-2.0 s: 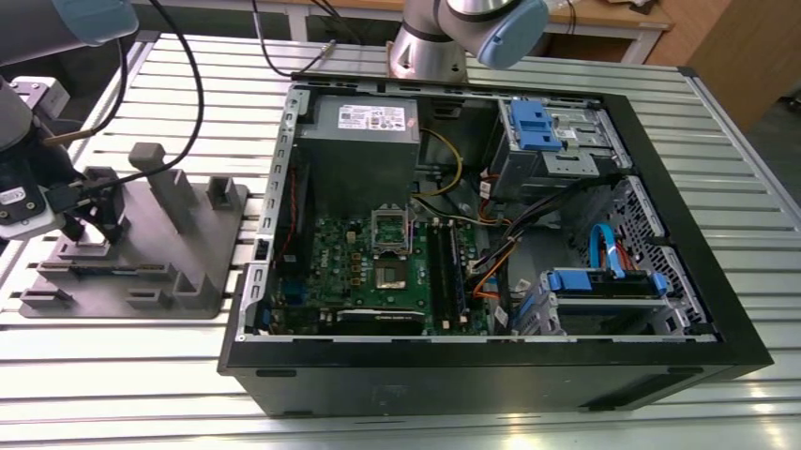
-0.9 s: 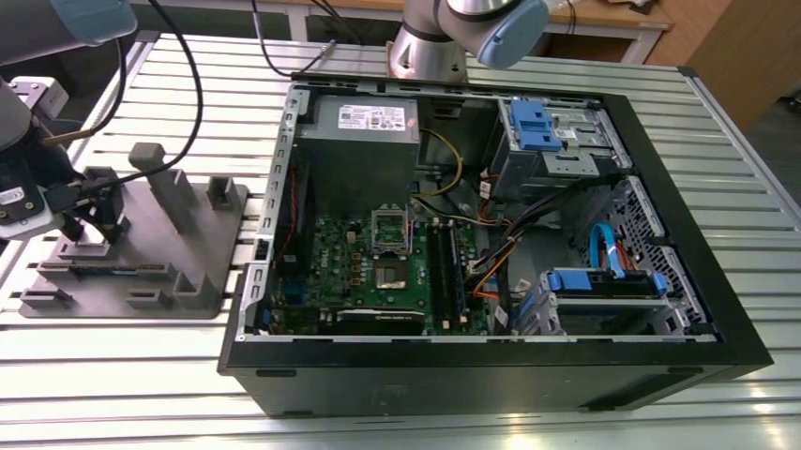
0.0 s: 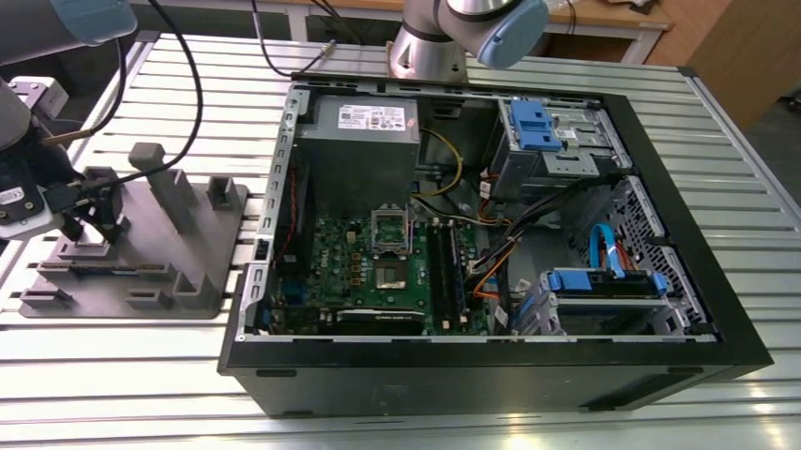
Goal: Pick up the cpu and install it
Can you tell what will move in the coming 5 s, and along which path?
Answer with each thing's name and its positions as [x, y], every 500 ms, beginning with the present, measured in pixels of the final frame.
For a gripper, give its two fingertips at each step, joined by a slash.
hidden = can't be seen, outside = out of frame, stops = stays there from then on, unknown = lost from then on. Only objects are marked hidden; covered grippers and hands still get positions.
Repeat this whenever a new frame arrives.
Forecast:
square silver CPU: [91, 236] [89, 234] [86, 231] [82, 228] [79, 226] [79, 225] [79, 225] [76, 222] [73, 217] [64, 208] [55, 199]
gripper: [118, 252]/[88, 252] [116, 250]/[86, 250] [113, 246]/[82, 247] [109, 242]/[78, 243] [108, 241]/[76, 241] [107, 240]/[76, 241] [107, 240]/[76, 240] [106, 238]/[74, 239] [101, 233]/[68, 233] [94, 225]/[61, 226] [86, 216]/[51, 216]

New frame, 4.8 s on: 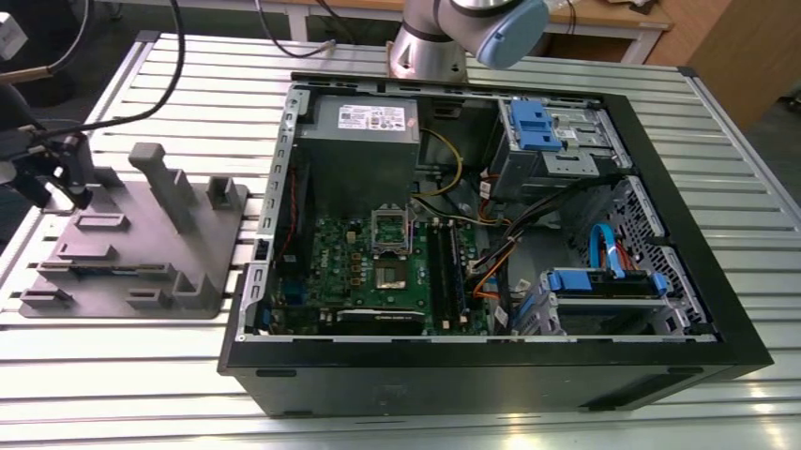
square silver CPU: [59, 202] [49, 193] [40, 184] [34, 176] [28, 170] [28, 169] [28, 169] [28, 169] [24, 166] [21, 163] [18, 161]
gripper: [89, 220]/[55, 220] [80, 210]/[46, 210] [72, 201]/[36, 201] [66, 194]/[29, 194] [61, 188]/[24, 189] [61, 188]/[23, 188] [60, 188]/[23, 188] [60, 187]/[22, 188] [56, 183]/[18, 183] stops

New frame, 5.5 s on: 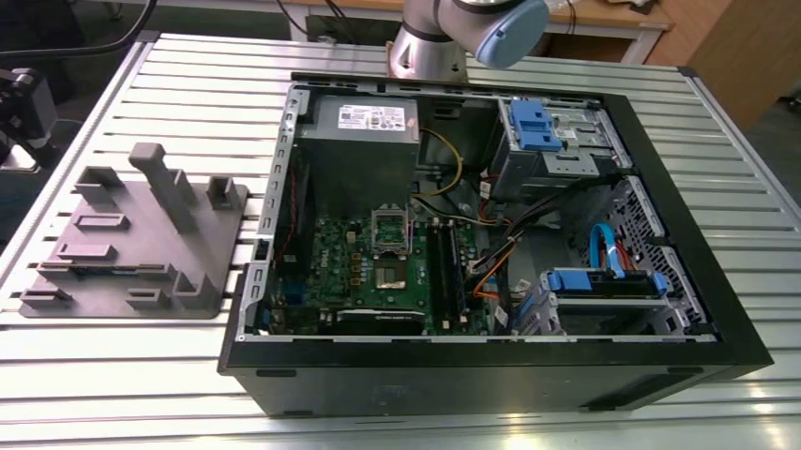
square silver CPU: [18, 160] [11, 151] [4, 141] [1, 137] [0, 135] [1, 135] [9, 135] [20, 136] [30, 136] [46, 136] [63, 136]
gripper: [53, 179]/[14, 179] [45, 170]/[5, 171] [36, 160]/outside [31, 155]/outside [31, 154]/outside [33, 154]/outside [41, 154]/[0, 155] [53, 154]/[11, 155] [66, 155]/[25, 155] [80, 155]/[39, 155] [96, 155]/[55, 155]

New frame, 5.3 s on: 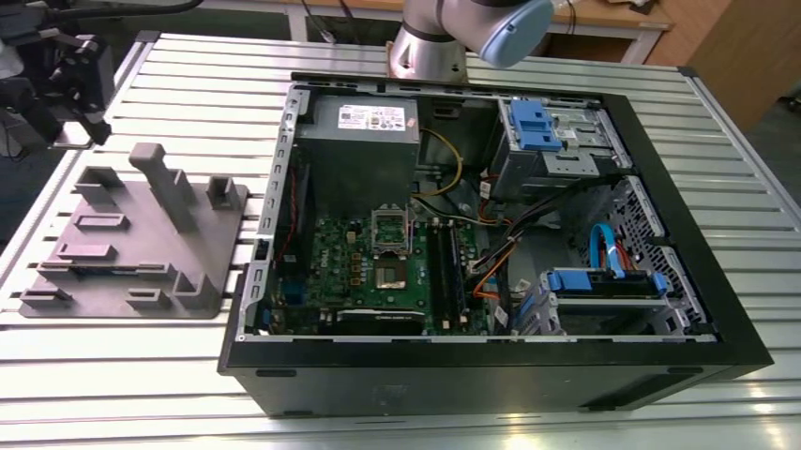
square silver CPU: [73, 136] [91, 137] [110, 138] [130, 138] [149, 139] [168, 140] [188, 141] [208, 141] [228, 142] [248, 143] [272, 143]
gripper: [105, 155]/[65, 155] [123, 155]/[83, 155] [141, 155]/[101, 155] [160, 155]/[120, 155] [178, 155]/[138, 156] [195, 156]/[156, 156] [214, 156]/[175, 156] [233, 156]/[194, 156] [253, 156]/[215, 156] [275, 156]/[236, 156] [298, 157]/[260, 157]

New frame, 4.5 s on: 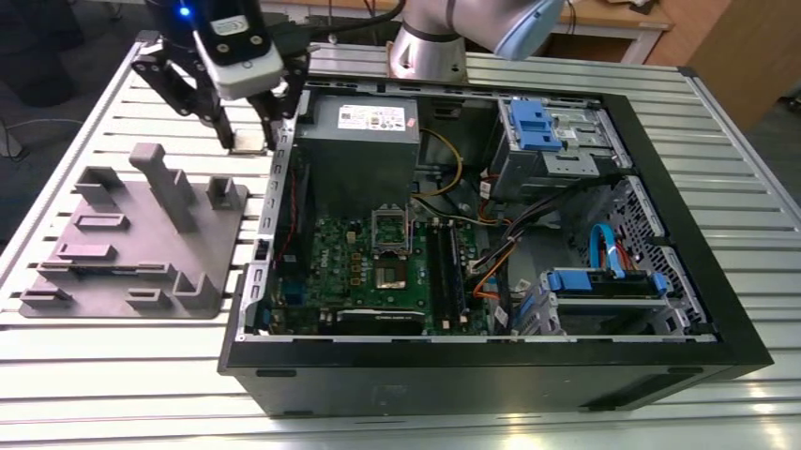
square silver CPU: [248, 143] [272, 143] [294, 144] [314, 145] [337, 145] [358, 146] [378, 147] [392, 148] stops
gripper: [275, 156]/[236, 156] [298, 157]/[260, 157] [318, 157]/[280, 157] [338, 157]/[301, 157] [360, 157]/[323, 157] [381, 157]/[344, 158] [402, 158]/[366, 158] [413, 158]/[377, 158] stops

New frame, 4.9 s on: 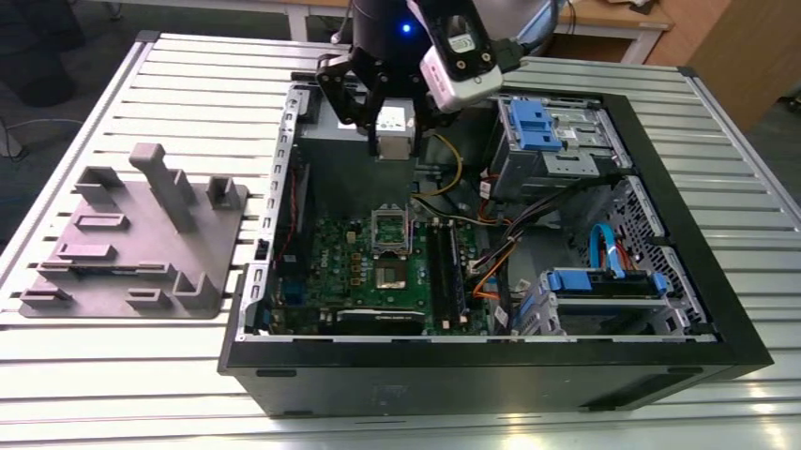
square silver CPU: [394, 149] [394, 153] [394, 158] [394, 166] [394, 174] [394, 181] [396, 183] stops
gripper: [414, 159]/[378, 159] [414, 163]/[378, 163] [415, 169]/[378, 169] [415, 177]/[378, 177] [416, 185]/[378, 185] [415, 192]/[378, 192] [419, 194]/[382, 194] stops

